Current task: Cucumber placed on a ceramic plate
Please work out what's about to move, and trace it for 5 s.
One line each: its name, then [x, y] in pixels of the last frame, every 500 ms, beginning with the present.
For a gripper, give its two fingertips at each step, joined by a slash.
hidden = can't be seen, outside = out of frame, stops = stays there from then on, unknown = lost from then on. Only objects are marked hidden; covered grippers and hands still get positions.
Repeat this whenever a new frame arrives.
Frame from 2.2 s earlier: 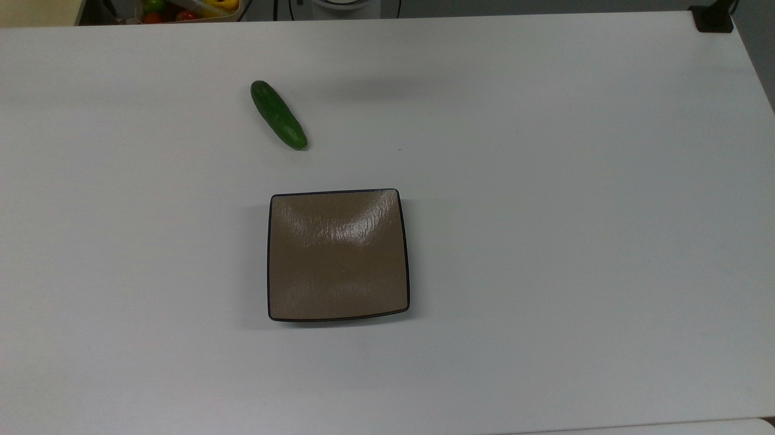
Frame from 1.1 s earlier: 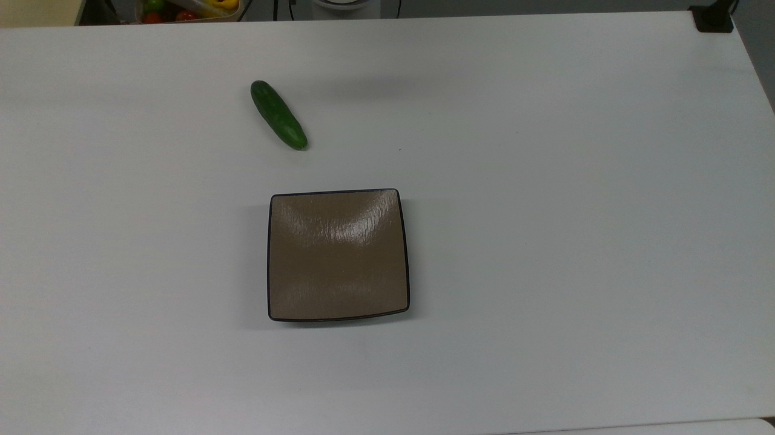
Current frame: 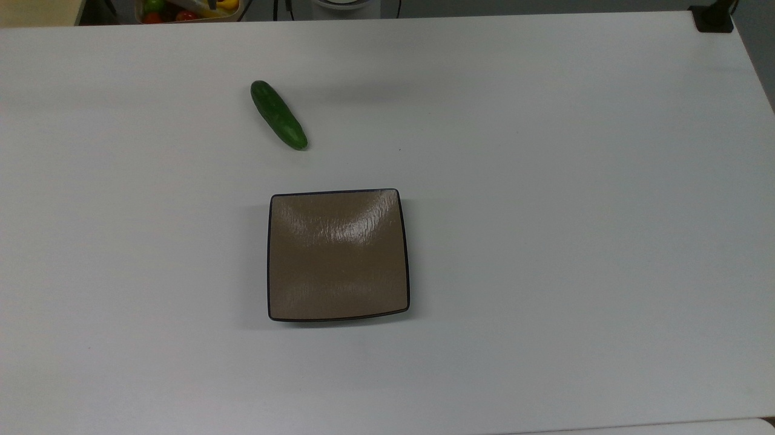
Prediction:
green cucumber: [279, 115] [279, 115] [279, 115] [279, 115] [279, 115] [279, 115] [279, 115] [279, 115] [280, 113] [271, 100] [267, 101]
gripper: [216, 2]/[285, 3] outside [246, 22]/[303, 4] [246, 48]/[298, 29] [252, 77]/[301, 60] [262, 107]/[308, 91] [265, 119]/[310, 102] [262, 121]/[297, 107] [267, 119]/[289, 111] [259, 108]/[282, 99] [243, 88]/[270, 79]

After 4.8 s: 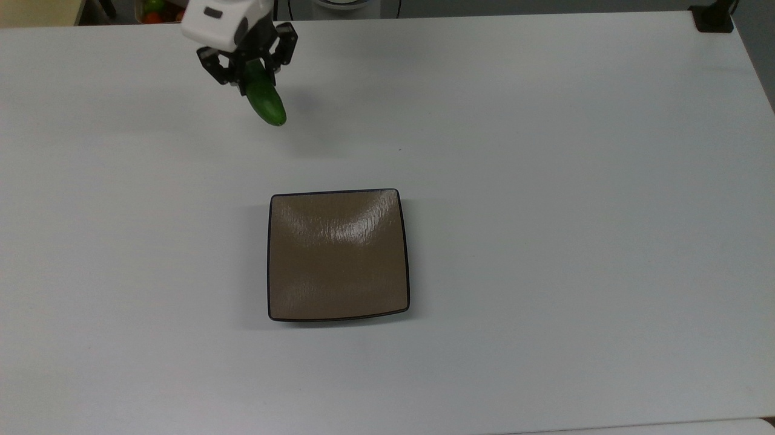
green cucumber: [260, 88] [277, 119] [304, 186] [318, 235] [336, 253] [340, 268] [325, 267] [341, 268] [331, 268] stops
gripper: [244, 91]/[270, 83] [254, 108]/[283, 102] [296, 185]/[326, 184] [307, 232]/[336, 233] [326, 253]/[354, 254] [329, 257]/[374, 258] [324, 246]/[383, 247] [304, 169]/[367, 171] [281, 88]/[346, 93] [271, 13]/[337, 19] outside

